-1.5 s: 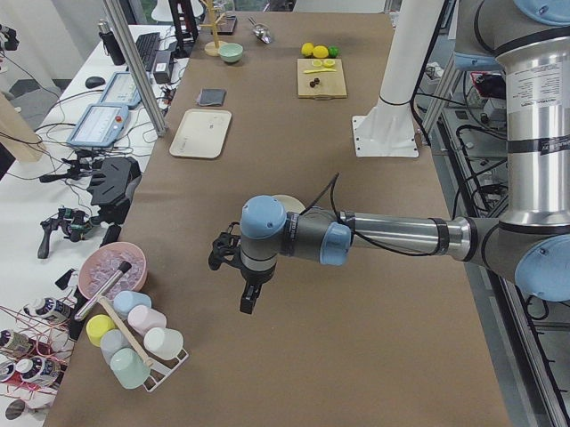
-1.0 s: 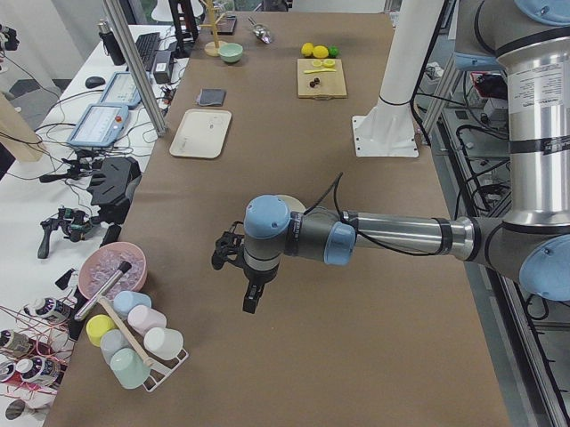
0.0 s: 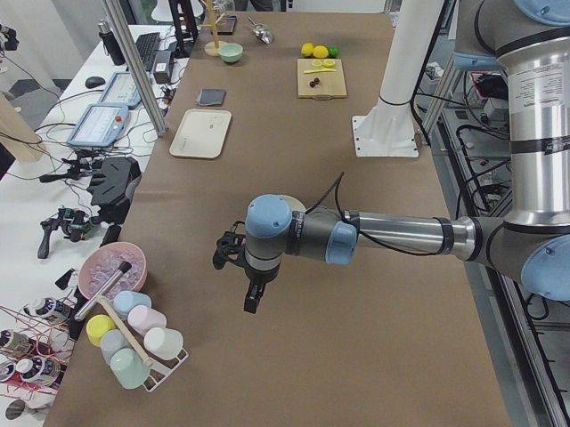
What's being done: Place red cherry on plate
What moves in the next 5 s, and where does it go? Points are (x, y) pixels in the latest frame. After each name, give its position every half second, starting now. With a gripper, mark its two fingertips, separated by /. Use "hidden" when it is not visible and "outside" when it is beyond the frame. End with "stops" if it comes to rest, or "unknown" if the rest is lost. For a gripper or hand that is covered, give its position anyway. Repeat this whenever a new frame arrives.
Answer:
robot's left gripper: (253, 307)/(264, 277) (251, 305)/(263, 275) (245, 302)/(259, 273) (242, 303)/(256, 274) (244, 304)/(257, 275) (242, 304)/(257, 274) (242, 301)/(258, 273) (245, 284)/(260, 256) (259, 248)/(266, 223) (275, 240)/(281, 217) (281, 247)/(288, 226)

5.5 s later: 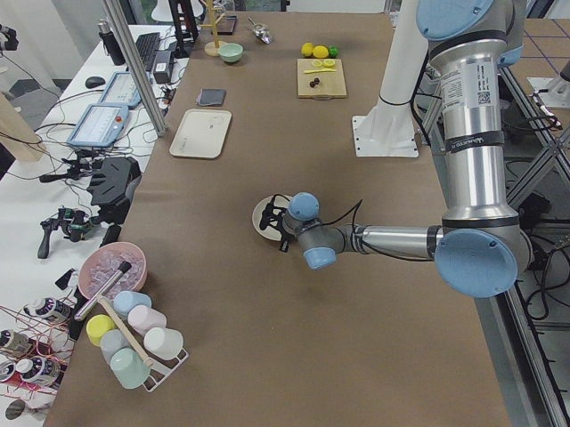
cream round plate: (279, 218) (281, 215) (275, 201) (261, 172) (271, 154) (281, 136) (284, 133) stops
robot's left gripper: (283, 245)/(286, 236) (283, 240)/(284, 238) (268, 224)/(268, 223) (252, 186)/(253, 185) (270, 152)/(270, 151) (285, 147)/(285, 146) (286, 149)/(286, 147) (270, 151)/(269, 134) (258, 157)/(258, 137) stops
robot's right gripper: (289, 6)/outside (289, 7)/outside (288, 6)/outside (286, 5)/outside (283, 7)/(281, 0) (280, 11)/(279, 4) (275, 25)/(274, 18) (276, 49)/(276, 40) (289, 71)/(287, 62) (304, 82)/(301, 73) (310, 87)/(305, 78)

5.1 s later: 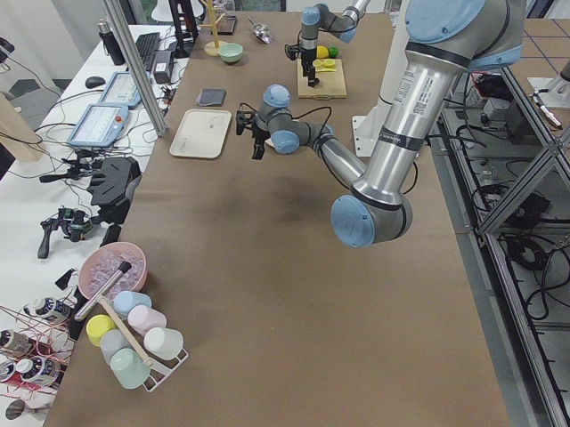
dark red cherry pair: (314, 83) (314, 83) (314, 83) (314, 83) (308, 85) (301, 87) (295, 92) (290, 111) (285, 129) stops
robot's left gripper: (255, 159)/(255, 139) (255, 159)/(255, 140) (255, 159)/(255, 140) (255, 158)/(255, 139) (254, 158)/(254, 139) (254, 159)/(254, 140) (249, 163)/(251, 144) (240, 175)/(243, 156) (234, 182)/(236, 163) (232, 184)/(233, 165) (222, 192)/(224, 173)
robot's right gripper: (310, 87)/(305, 78) (311, 87)/(307, 79) (313, 87)/(310, 81) (313, 88)/(311, 84) (309, 83)/(308, 80) (300, 82)/(299, 79) (291, 99)/(290, 96) (280, 122)/(279, 118) (281, 133)/(280, 128) (286, 135)/(284, 124) (267, 102)/(266, 91)

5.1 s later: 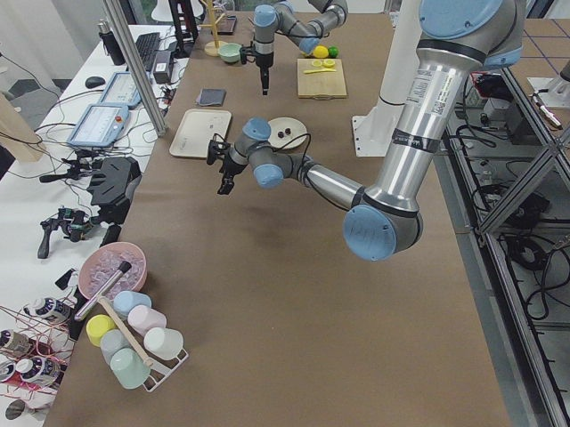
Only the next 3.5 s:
robot's left gripper: (220, 193)/(222, 174) (204, 209)/(209, 188) (201, 260)/(211, 236) (214, 296)/(225, 267) (231, 308)/(239, 277) (227, 303)/(235, 272) (224, 306)/(233, 274) (226, 309)/(234, 277)
robot's right gripper: (265, 95)/(264, 84) (262, 51)/(259, 41) (269, 21)/(266, 14) (280, 11)/(278, 4) (290, 12)/(289, 4) stops

